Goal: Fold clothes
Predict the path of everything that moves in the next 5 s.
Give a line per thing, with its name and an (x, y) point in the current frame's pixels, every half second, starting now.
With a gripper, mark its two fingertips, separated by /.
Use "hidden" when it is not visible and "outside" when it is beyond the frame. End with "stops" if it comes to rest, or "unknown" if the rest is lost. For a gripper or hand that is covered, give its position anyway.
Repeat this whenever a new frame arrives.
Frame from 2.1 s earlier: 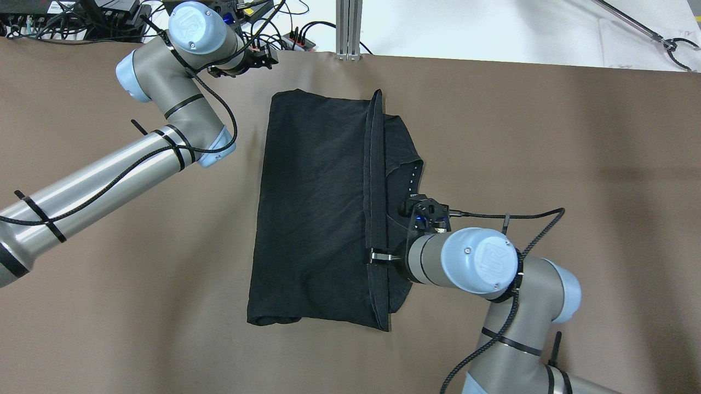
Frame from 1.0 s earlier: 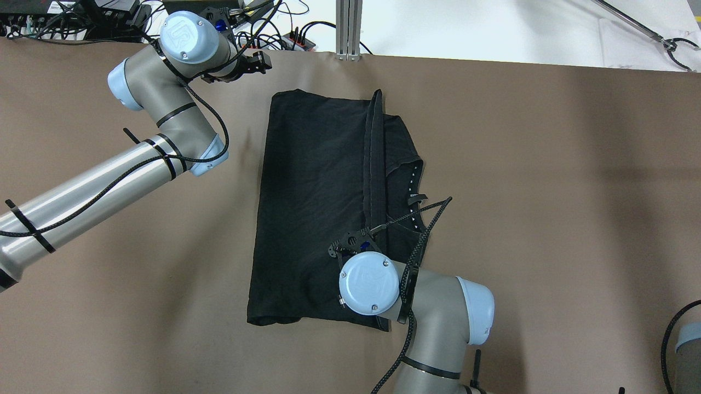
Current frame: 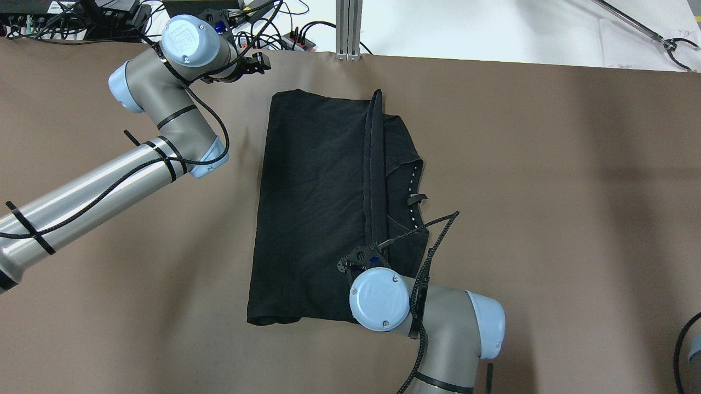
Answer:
black T-shirt: (331, 208) (337, 215) (343, 220) (343, 220) (343, 220) (343, 220) (343, 221) (347, 224) (352, 231) stops
robot's left gripper: (227, 79)/(261, 71) (230, 82)/(263, 74) (235, 87)/(268, 78) (236, 87)/(269, 79) (233, 89)/(267, 81) (231, 91)/(265, 82) (227, 93)/(261, 85) stops
robot's right gripper: (380, 303)/(381, 303) (410, 308)/(410, 307) (413, 311)/(426, 304) (390, 314)/(426, 295) (381, 312)/(404, 298) (389, 309)/(400, 302) (400, 304)/(400, 303) (428, 314)/(428, 313) (436, 325)/(441, 321) (416, 298)/(452, 279) (393, 252)/(427, 233)

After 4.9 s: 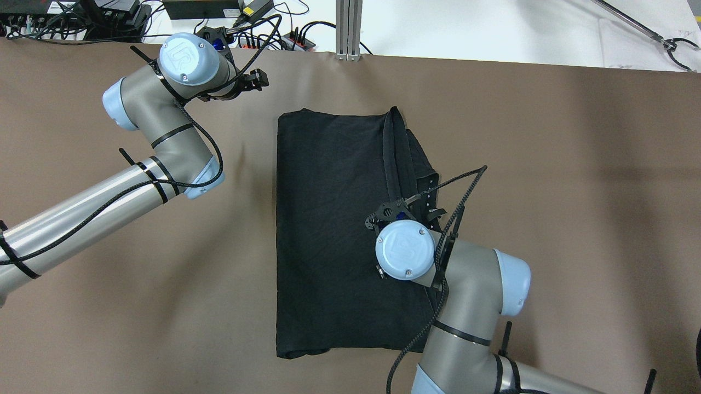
robot's right gripper: (392, 259)/(427, 240) (396, 245)/(429, 226) (408, 238)/(440, 218) (427, 230)/(458, 208) (403, 191)/(436, 171) (387, 176)/(419, 160) (408, 168)/(439, 152) (415, 167)/(448, 153) (393, 179)/(431, 185) (395, 242)/(427, 264) (396, 296)/(418, 318)

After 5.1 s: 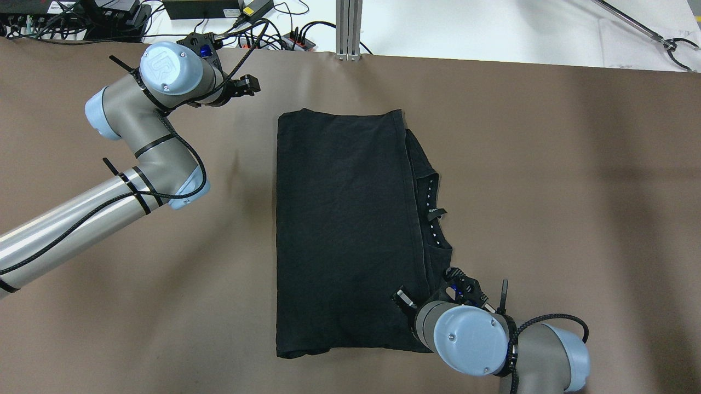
black T-shirt: (355, 234) (355, 234) (355, 234) (355, 234) (355, 237) (356, 244) (356, 250) (357, 253) (357, 253) (357, 250) (356, 243)
robot's left gripper: (217, 101)/(250, 93) (216, 102)/(250, 93) (215, 102)/(249, 93) (215, 103)/(249, 94) (214, 104)/(248, 95) (239, 139)/(270, 121) (261, 270)/(291, 245) (257, 338)/(284, 315) (258, 356)/(281, 338) (270, 350)/(276, 346) (274, 357)/(275, 356)
robot's right gripper: (400, 303)/(422, 326) (410, 313)/(433, 336) (412, 321)/(431, 340) (415, 330)/(420, 335) (413, 333)/(414, 334) (410, 350)/(410, 351) (407, 360)/(408, 361) stops

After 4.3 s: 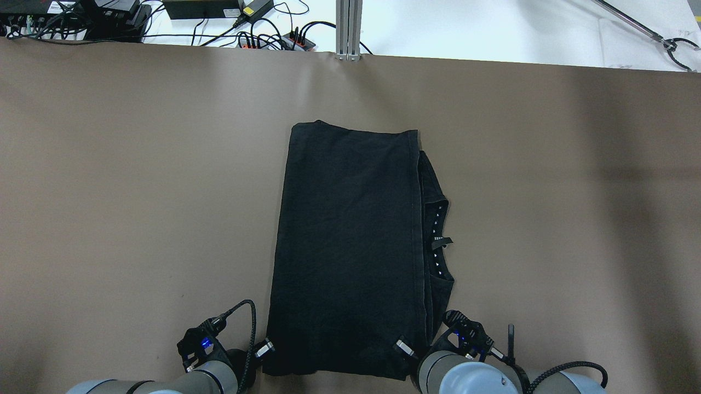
black T-shirt: (357, 253) (356, 246) (355, 239) (355, 225) (355, 204) (355, 192) (354, 183) stops
robot's left gripper: (264, 354)/(279, 341) (273, 353)/(274, 353) (277, 351)/(277, 351) (275, 256)/(275, 256) (281, 164)/(281, 164) (284, 124)/(284, 123) (266, 117)/(289, 99) (266, 109)/(296, 90) (318, 159)/(349, 142) (325, 149)/(356, 133) (305, 121)/(334, 105)
robot's right gripper: (411, 359)/(412, 360) (411, 359)/(412, 360) (414, 351)/(415, 352) (415, 253)/(416, 255) (416, 186)/(416, 187) (406, 144)/(408, 145) (402, 111)/(430, 127) (415, 109)/(448, 124) (430, 106)/(464, 118) (444, 109)/(477, 122) (458, 120)/(492, 132)

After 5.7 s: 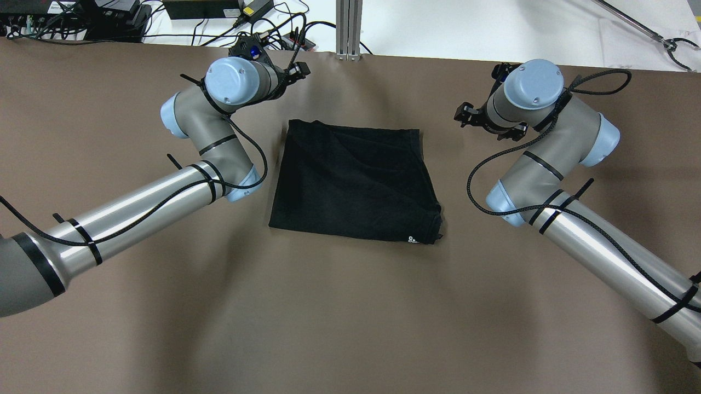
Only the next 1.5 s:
robot's left gripper: (235, 64)/(265, 51) (126, 47)/(160, 46) outside/(16, 65) outside
robot's right gripper: (473, 117)/(508, 125) (528, 112)/(566, 109) (639, 121)/(679, 105) outside

